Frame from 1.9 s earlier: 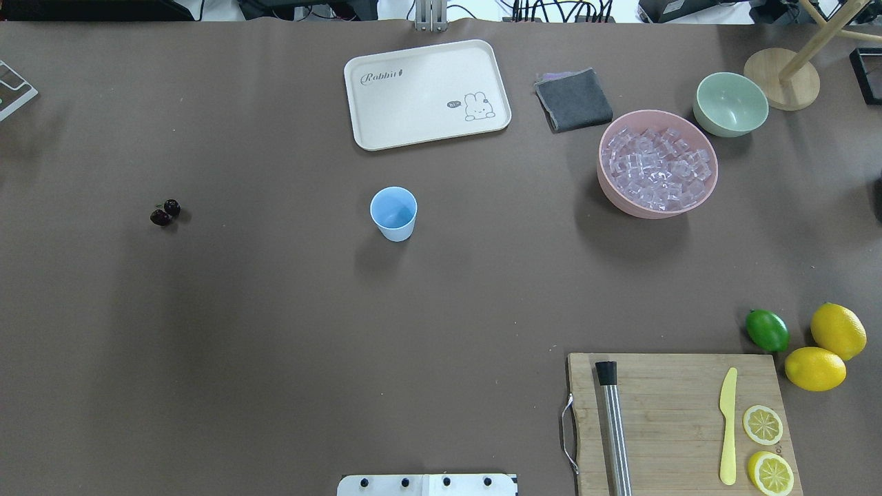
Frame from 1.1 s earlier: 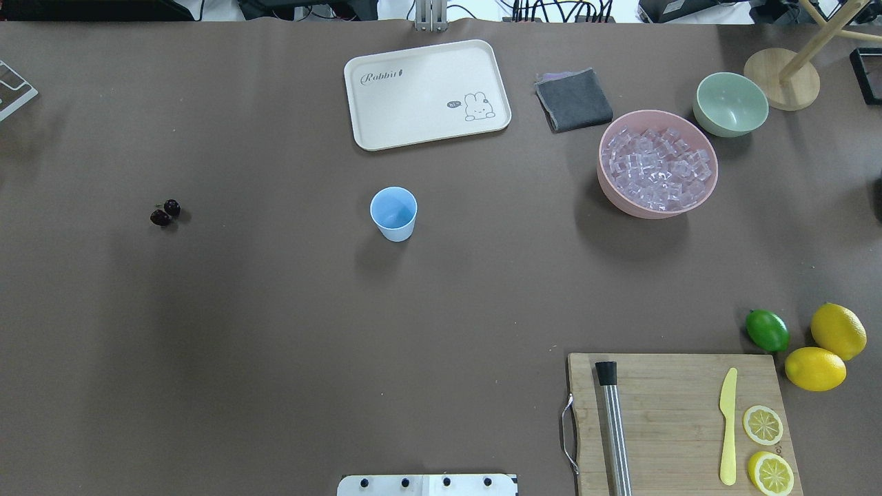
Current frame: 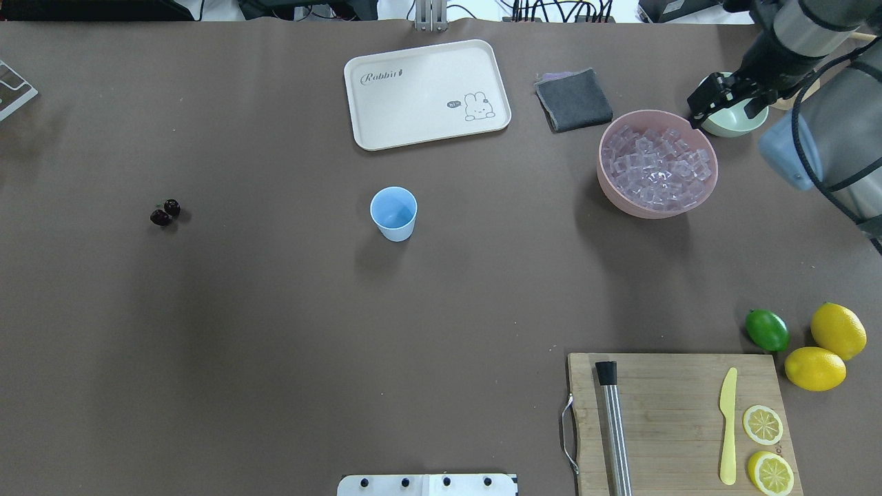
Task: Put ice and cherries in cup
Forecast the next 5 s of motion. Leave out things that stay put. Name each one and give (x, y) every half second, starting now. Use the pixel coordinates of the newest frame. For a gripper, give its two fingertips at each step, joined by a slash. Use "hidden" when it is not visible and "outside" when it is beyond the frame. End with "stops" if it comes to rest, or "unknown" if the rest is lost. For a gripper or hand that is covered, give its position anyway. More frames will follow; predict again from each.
clear ice cube: (642, 164) (642, 164) (642, 164) (642, 164) (642, 164) (642, 164) (645, 157) (653, 138) (599, 114) (480, 127) (396, 158)
robot's left gripper: outside outside outside outside outside outside outside outside outside outside outside/(4, 92)
robot's right gripper: (688, 128)/(739, 118) (649, 141)/(694, 126) (636, 147)/(680, 134) (626, 155)/(670, 144) (621, 168)/(662, 157) (626, 169)/(659, 160) (630, 161)/(653, 155) (635, 142)/(659, 136) (588, 117)/(613, 114) (461, 129)/(490, 130) (380, 162)/(410, 162)

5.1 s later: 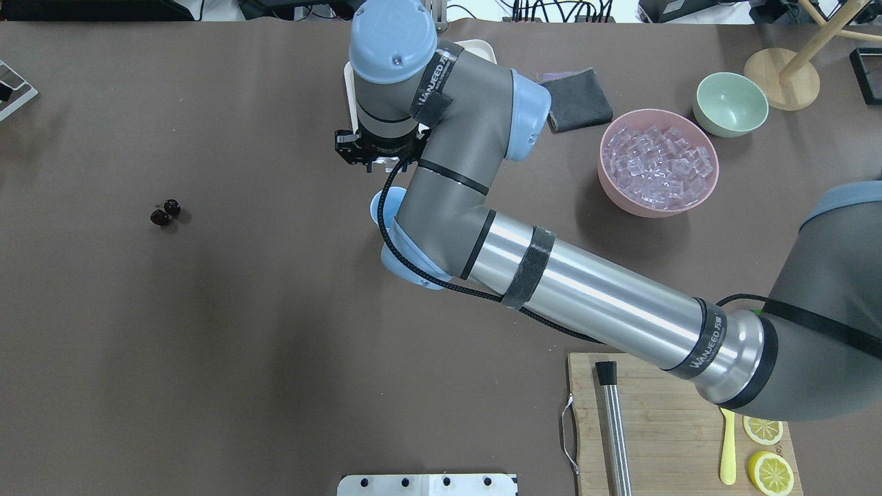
clear ice cube: (384, 163) (387, 185) (389, 206) (391, 213) (395, 219) stops
robot's left gripper: outside/(5, 93) outside/(7, 94) outside/(10, 92) outside/(11, 95) outside/(13, 94) outside/(49, 101) (3, 93)/(52, 113) outside/(19, 133) outside/(17, 137) outside/(30, 127) (11, 79)/(60, 98)
robot's right gripper: (375, 166)/(404, 165) (377, 192)/(405, 191) (379, 206)/(407, 204) (370, 191)/(423, 187) (429, 118)/(487, 118) (578, 130)/(630, 121) (600, 147)/(645, 140) (586, 146)/(629, 137) (596, 152)/(639, 142) (622, 160)/(666, 149) (644, 150)/(689, 142)

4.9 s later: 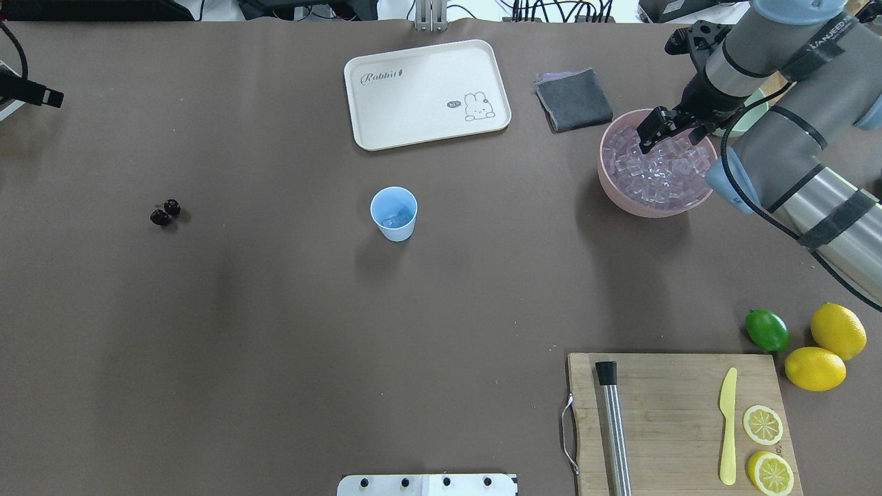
clear ice cube: (638, 169) (638, 169) (638, 169) (638, 169) (638, 169) (638, 169) (633, 163) (614, 137) (568, 127) (466, 149) (407, 182)
robot's left gripper: (7, 82)/(56, 101) (31, 73)/(79, 92) (38, 80)/(85, 98) (37, 81)/(84, 100) (37, 82)/(84, 101) (39, 83)/(86, 102) (37, 87)/(84, 107) (39, 93)/(85, 113) (67, 108)/(111, 126) (85, 112)/(128, 129) (92, 116)/(135, 134)
robot's right gripper: (644, 150)/(690, 142) (633, 162)/(679, 152) (621, 166)/(661, 155) (622, 166)/(653, 158) (624, 166)/(653, 158) (621, 169)/(649, 161) (626, 165)/(643, 160) (639, 137)/(657, 133) (547, 124)/(567, 123) (428, 155)/(448, 155) (394, 183)/(414, 182)

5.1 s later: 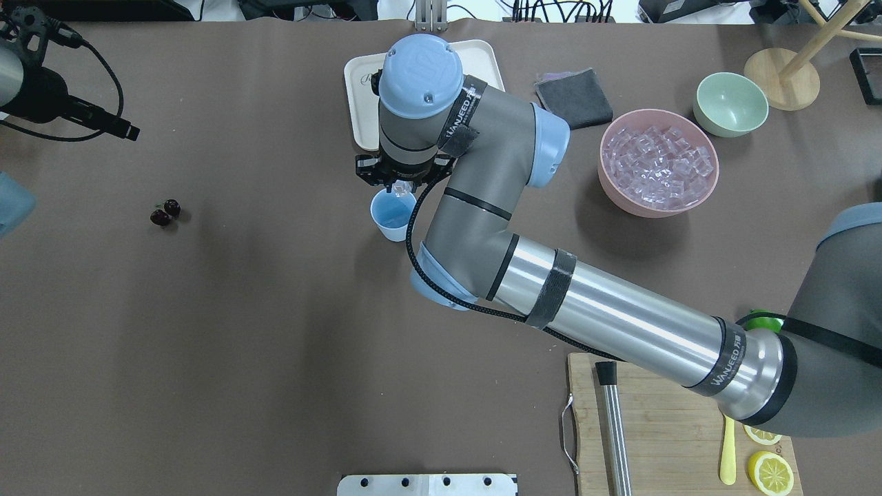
clear ice cube: (401, 187) (393, 200) (394, 218) (394, 218) (394, 218) (394, 218) (394, 218) (394, 218) (394, 218) (394, 218) hidden
pair of dark cherries: (165, 212) (165, 212) (165, 212) (165, 212) (165, 212) (172, 213) (184, 210) (197, 209) (260, 189) (331, 203) (388, 216)
robot's left gripper: (92, 116)/(135, 134) (92, 117)/(135, 135) (107, 137)/(148, 152) (134, 177)/(174, 192) (138, 192)/(177, 207) (160, 205)/(188, 214) (180, 208)/(196, 213) (197, 204)/(203, 207) (250, 183)/(257, 184) (334, 196)/(341, 197) (383, 209)/(391, 210)
robot's right gripper: (392, 186)/(412, 186) (384, 197)/(404, 196) (367, 195)/(415, 193) (424, 141)/(479, 140) (628, 116)/(678, 107) (740, 137)/(787, 120) (753, 143)/(800, 124) (748, 147)/(794, 128) (762, 154)/(806, 133) (861, 154)/outside outside

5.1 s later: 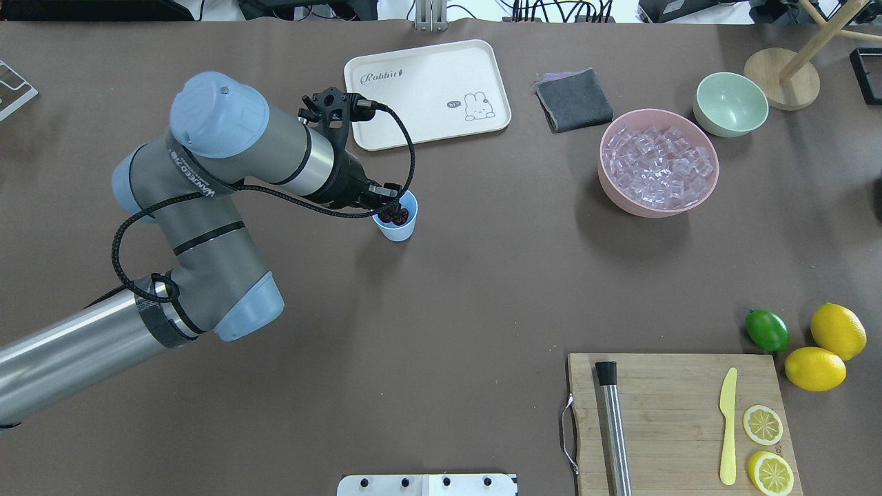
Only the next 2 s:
robot's left gripper: (387, 208)/(395, 209) (385, 200)/(393, 202) (377, 196)/(395, 199) (316, 167)/(362, 173) (115, 113)/(157, 123)

